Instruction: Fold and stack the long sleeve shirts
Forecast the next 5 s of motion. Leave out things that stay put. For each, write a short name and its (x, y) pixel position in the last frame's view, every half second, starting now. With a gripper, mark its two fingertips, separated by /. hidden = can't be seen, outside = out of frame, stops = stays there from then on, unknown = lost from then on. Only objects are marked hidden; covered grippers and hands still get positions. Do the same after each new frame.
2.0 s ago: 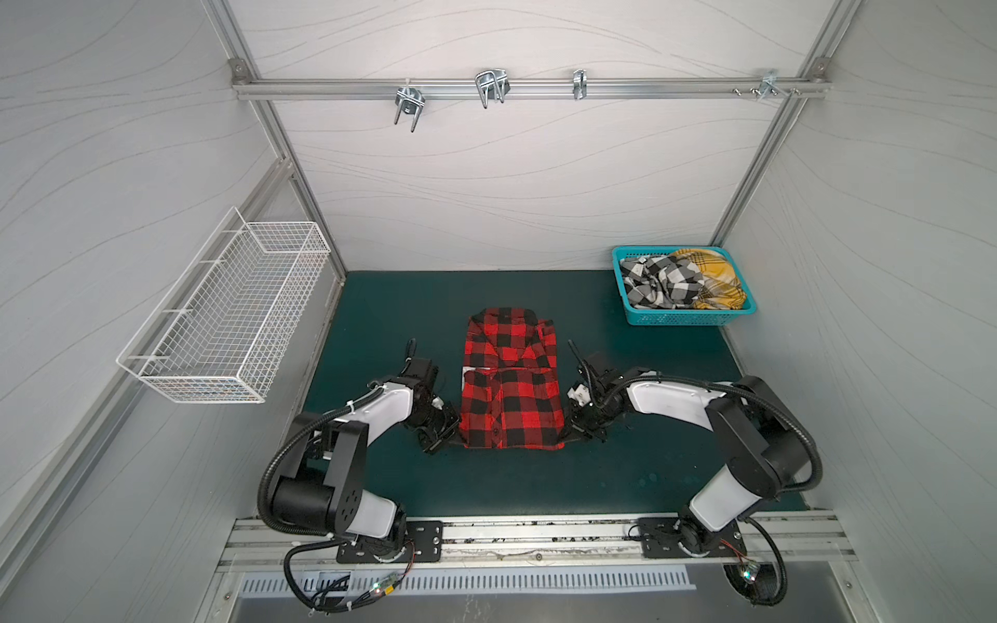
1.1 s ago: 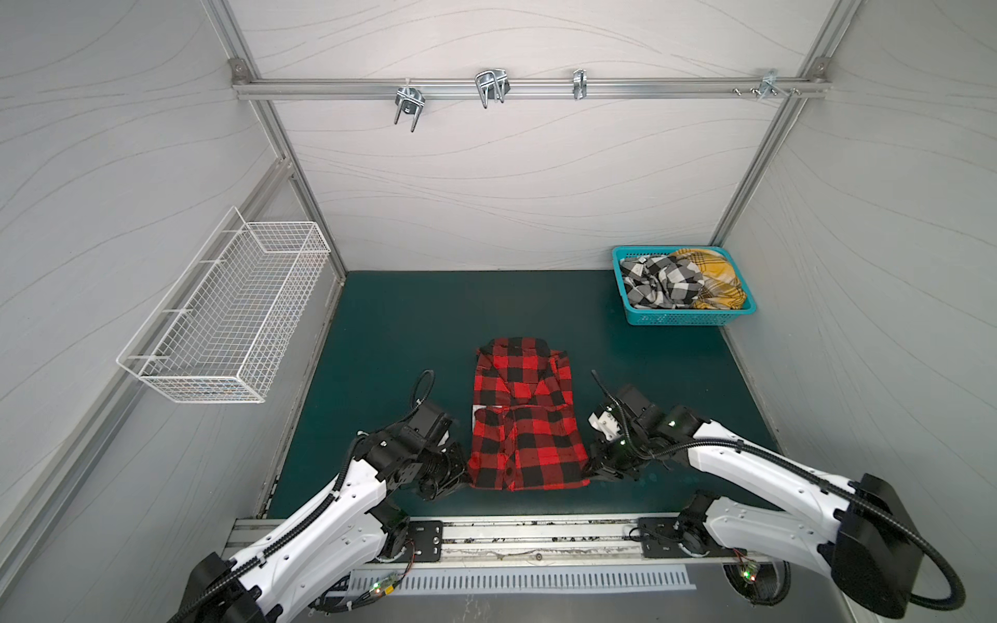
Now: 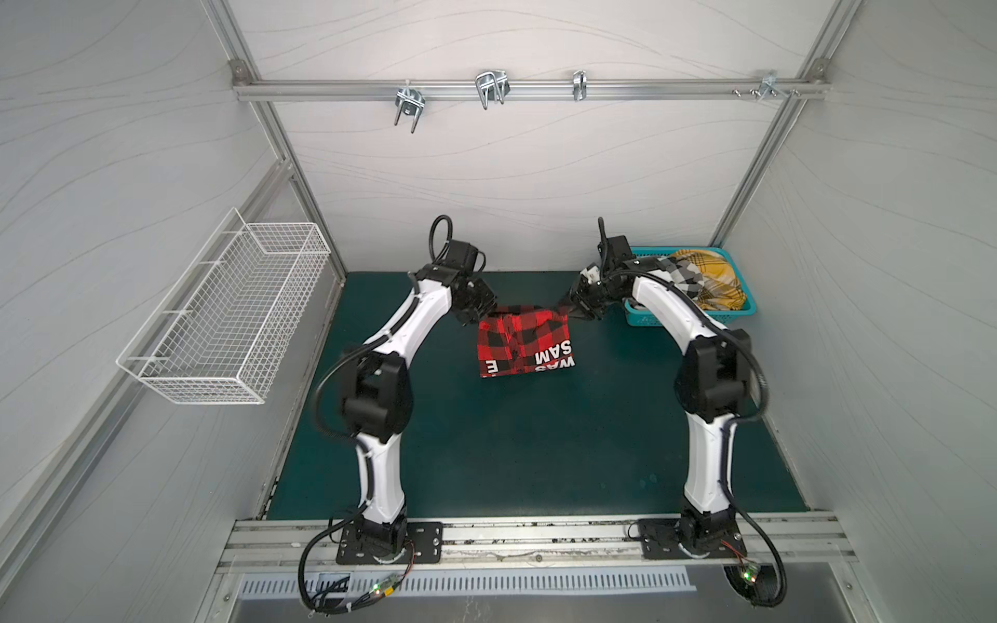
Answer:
red and black plaid shirt: (525, 341) (517, 329) (517, 347) (518, 378) (514, 410) (514, 410) (518, 408) (525, 405) stops
left gripper: (492, 311)/(486, 316) (491, 289)/(465, 315) (484, 325)/(460, 345) (485, 364)/(466, 377) (466, 375)/(436, 400) (469, 377)/(452, 396) (476, 372)/(471, 377) (492, 360)/(486, 365) (497, 360)/(487, 367) (500, 365)/(487, 375) (497, 390)/(482, 402)
right gripper: (559, 308)/(564, 313) (564, 295)/(580, 317) (558, 338)/(573, 355) (552, 376)/(567, 389) (545, 366)/(569, 378) (541, 366)/(562, 374) (552, 368)/(566, 373) (567, 370)/(574, 375) (569, 376)/(581, 381) (572, 384)/(586, 391) (576, 402)/(588, 412)

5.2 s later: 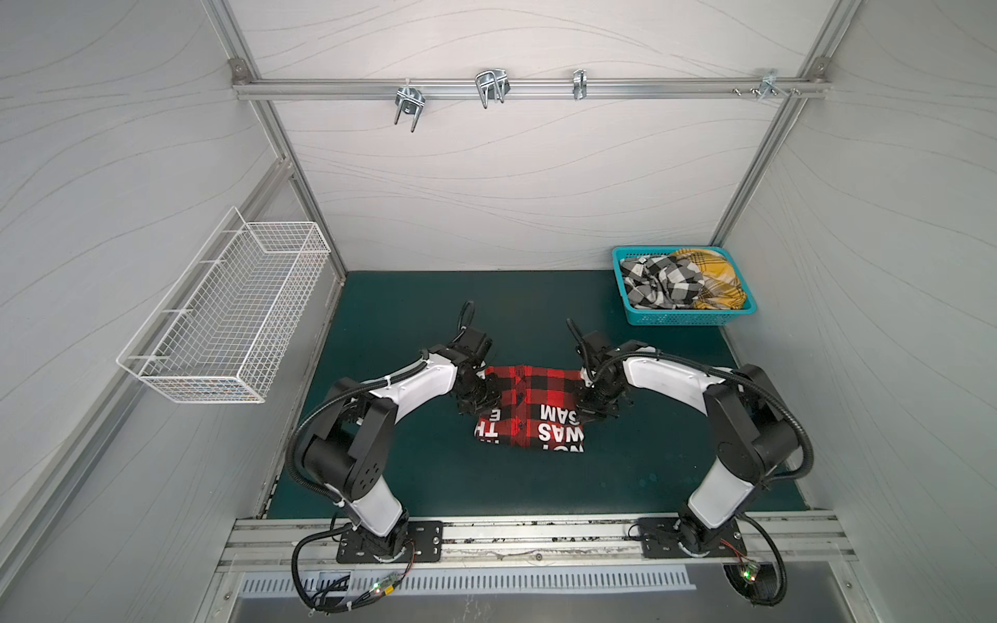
left gripper: (495, 402)/(480, 414) (502, 377)/(483, 387) (502, 368)/(482, 378) (503, 403)/(483, 413) (510, 416)/(488, 426) (506, 392)/(485, 402) (502, 379)/(482, 389) (501, 403)/(478, 413) (501, 423)/(476, 433) (489, 408)/(464, 422) (475, 379)/(450, 404)
right gripper: (578, 411)/(589, 422) (568, 389)/(585, 396) (566, 380)/(583, 387) (560, 406)/(577, 415) (562, 423)/(580, 431) (555, 396)/(575, 403) (548, 382)/(570, 388) (555, 384)/(577, 390) (564, 392)/(586, 398) (567, 395)/(588, 401) (567, 387)/(589, 393)

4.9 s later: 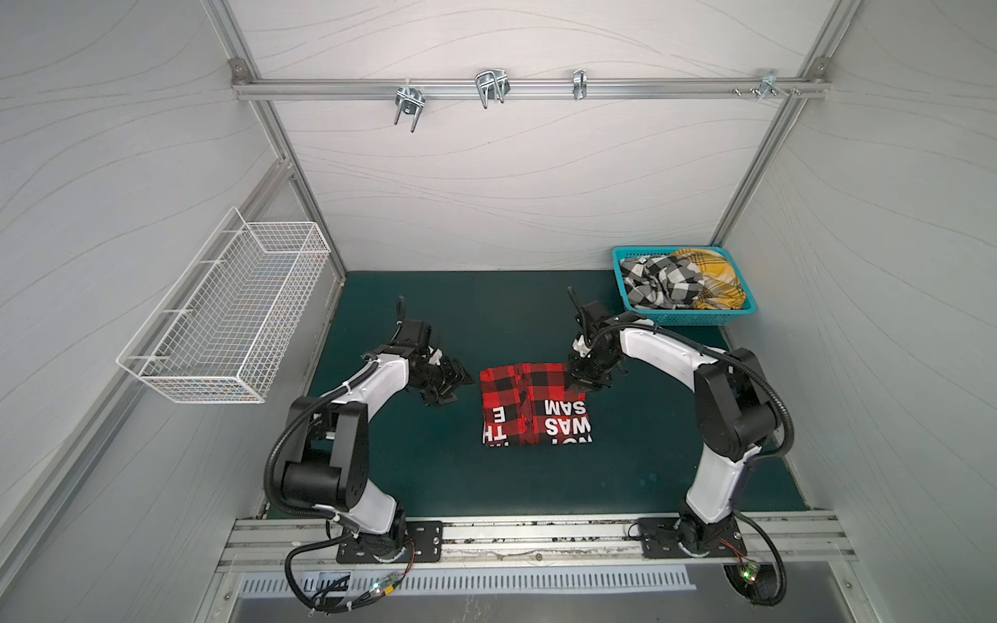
red and black plaid shirt: (536, 405) (536, 405) (534, 403) (531, 400) (530, 397) (524, 396) (474, 373) (439, 362) (441, 376) (441, 388) (441, 387)
left gripper: (470, 380)/(444, 403) (486, 375)/(466, 407) (497, 374)/(476, 402) (507, 377)/(481, 398) (505, 378)/(486, 388) (501, 372)/(491, 378) (458, 348)/(450, 354) (444, 334)/(433, 340) (486, 341)/(470, 349) (506, 350)/(484, 362) (452, 367)/(430, 382)
right gripper: (567, 385)/(589, 391) (569, 392)/(589, 399) (567, 393)/(587, 398) (565, 390)/(584, 395) (564, 378)/(586, 385) (581, 382)/(607, 392) (582, 386)/(609, 396) (584, 390)/(610, 401) (591, 397)/(615, 411) (584, 401)/(608, 416) (534, 397)/(560, 405)

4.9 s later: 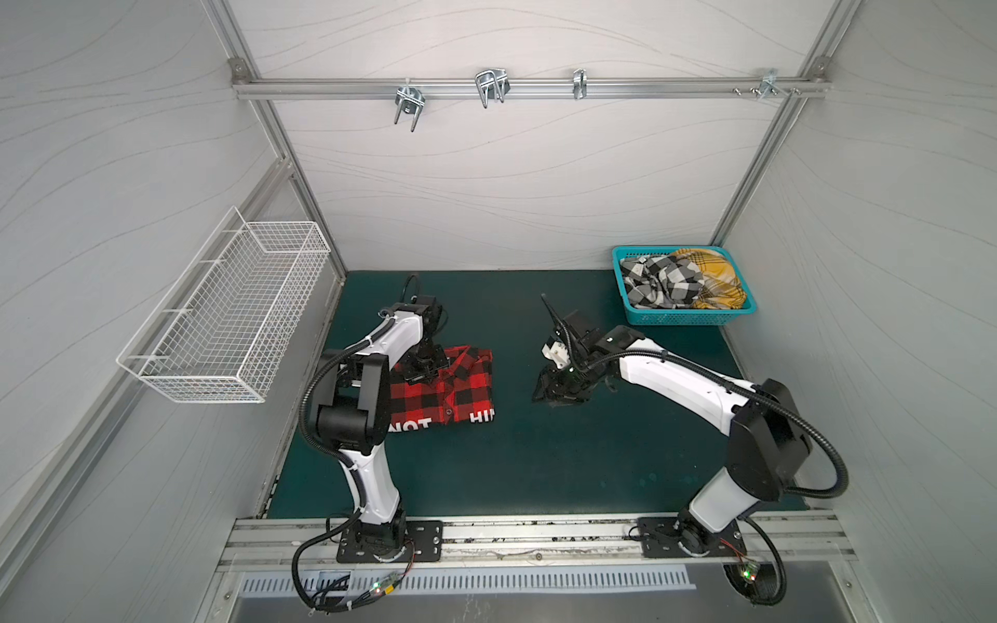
red and black plaid shirt: (438, 388) (484, 394) (511, 399) (515, 401) (522, 405) stops
left gripper: (449, 366)/(427, 382) (487, 374)/(465, 387) (488, 381)/(466, 391) (481, 383)/(460, 392) (489, 381)/(468, 390) (485, 379)/(465, 384) (486, 373)/(465, 380) (481, 391)/(460, 403) (480, 399)/(458, 416) (488, 383)/(461, 402) (470, 402)/(444, 427)
right gripper: (534, 397)/(559, 405) (550, 391)/(575, 400) (552, 379)/(573, 389) (556, 382)/(575, 390) (570, 393)/(588, 399) (567, 386)/(585, 391) (569, 377)/(587, 383) (566, 393)/(585, 399) (566, 409)/(588, 416) (573, 408)/(598, 416) (584, 410)/(609, 421)

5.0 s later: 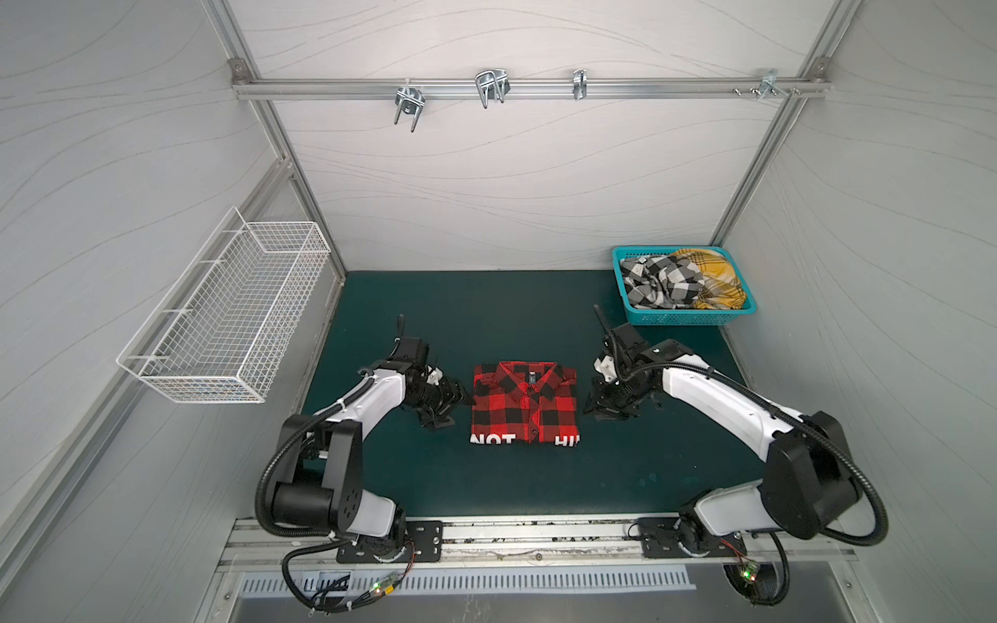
red and black plaid shirt: (525, 403) (525, 403) (525, 403) (525, 403) (524, 403) (522, 403) (522, 403) (522, 403) (525, 402) (512, 385) (451, 343)
left gripper: (470, 402)/(444, 427) (472, 396)/(463, 417) (474, 400)/(467, 411) (484, 371)/(460, 384) (506, 373)/(483, 382) (502, 372)/(481, 384) (470, 399)/(457, 426) (470, 402)/(464, 425) (477, 398)/(472, 411) (474, 373)/(468, 379) (429, 325)/(422, 331)
right gripper: (584, 410)/(609, 421) (587, 414)/(612, 425) (587, 417)/(612, 428) (591, 417)/(614, 427) (594, 416)/(616, 426) (596, 414)/(618, 425) (594, 410)/(617, 421) (595, 414)/(617, 425) (595, 418)/(617, 429) (596, 423)/(619, 432) (598, 436)/(620, 445)

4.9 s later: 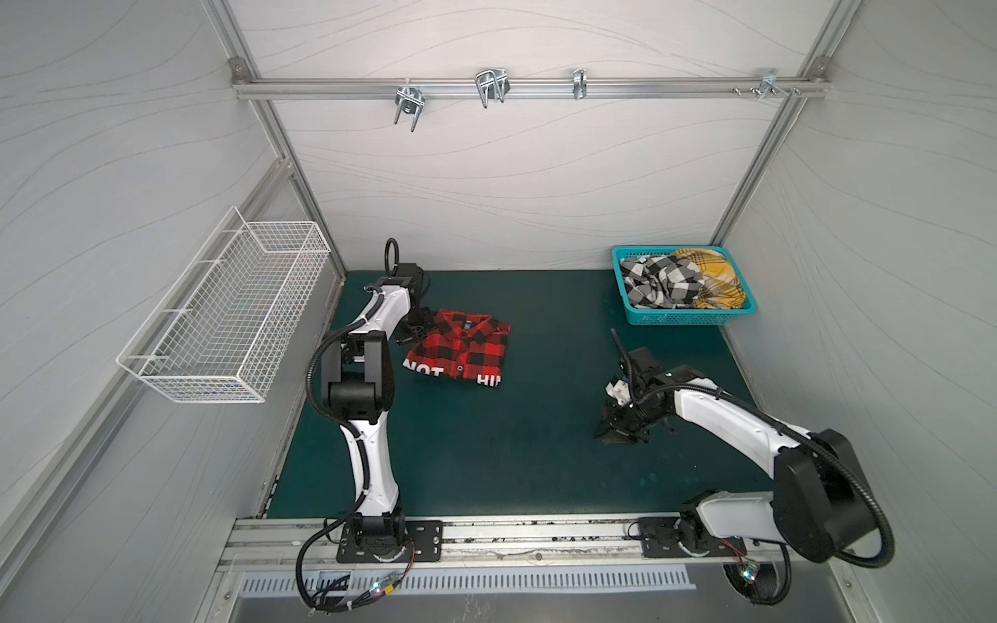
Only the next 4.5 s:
red and black plaid shirt: (458, 347) (405, 318) (389, 319) stops
left gripper: (435, 329)/(428, 335) (389, 304)/(383, 308) (370, 304)/(364, 308) (448, 304)/(433, 310) (461, 312)/(440, 318) (466, 313)/(446, 324) (444, 345)/(440, 369) (434, 360)/(431, 380) stops
right gripper: (598, 435)/(620, 444) (595, 447)/(617, 453) (598, 448)/(620, 455) (601, 443)/(624, 453) (605, 434)/(628, 444) (612, 390)/(632, 405) (644, 371)/(650, 392) (649, 369)/(652, 389) (639, 362)/(640, 381) (631, 358)/(633, 377)

